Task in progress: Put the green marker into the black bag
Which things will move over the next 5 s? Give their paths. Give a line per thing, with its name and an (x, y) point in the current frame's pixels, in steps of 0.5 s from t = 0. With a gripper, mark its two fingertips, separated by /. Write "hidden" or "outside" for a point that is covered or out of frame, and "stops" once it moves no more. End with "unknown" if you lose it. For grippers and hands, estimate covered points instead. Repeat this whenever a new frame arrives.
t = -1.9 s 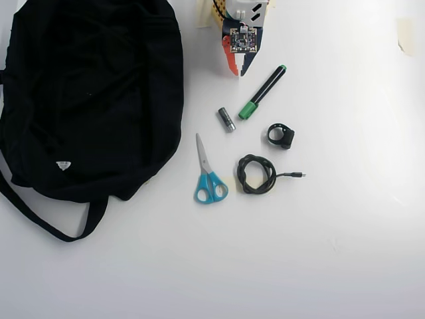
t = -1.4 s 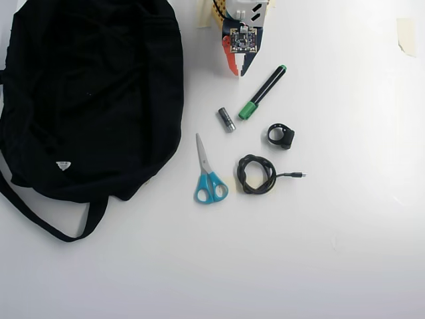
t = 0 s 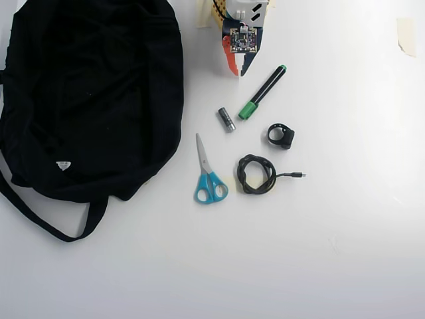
gripper: (240, 79)/(240, 79) (240, 79)/(240, 79) (241, 91)/(241, 91) (256, 105)/(256, 105) (269, 136)/(269, 136) (271, 166)/(271, 166) (272, 166)/(272, 166) (281, 166)/(281, 166) (282, 163)/(282, 163) (274, 146)/(274, 146) (263, 120)/(263, 120)

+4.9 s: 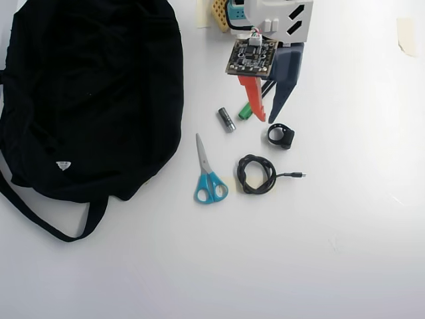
green marker: (262, 92) (262, 92) (262, 92) (262, 92) (262, 92) (262, 92) (262, 92) (262, 92) (267, 95) (272, 95) (267, 96)
gripper: (264, 126)/(265, 126) (262, 101)/(262, 101) (261, 83)/(261, 83) (271, 81)/(271, 81) (277, 87)/(289, 82) (275, 90)/(288, 85) (273, 96)/(285, 91) (272, 96)/(284, 92) (272, 96)/(276, 94) (278, 98)/(282, 96) (276, 95)/(280, 93)

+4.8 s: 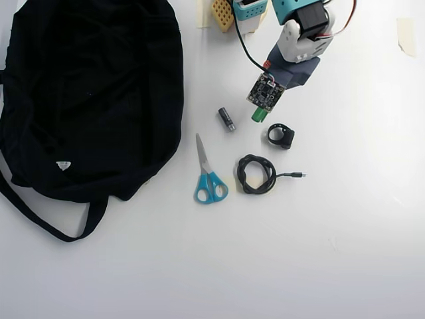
green marker: (276, 91) (253, 102) (171, 92) (74, 46) (91, 64) stops
gripper: (279, 91)/(283, 89) (254, 107)/(259, 105) (183, 102)/(188, 102) (104, 75)/(108, 77) (122, 69)/(138, 76) (225, 79)/(228, 79) (250, 64)/(250, 64) (249, 71)/(249, 70) (247, 76)/(247, 76) (245, 79)/(245, 79) (244, 79)/(244, 79)

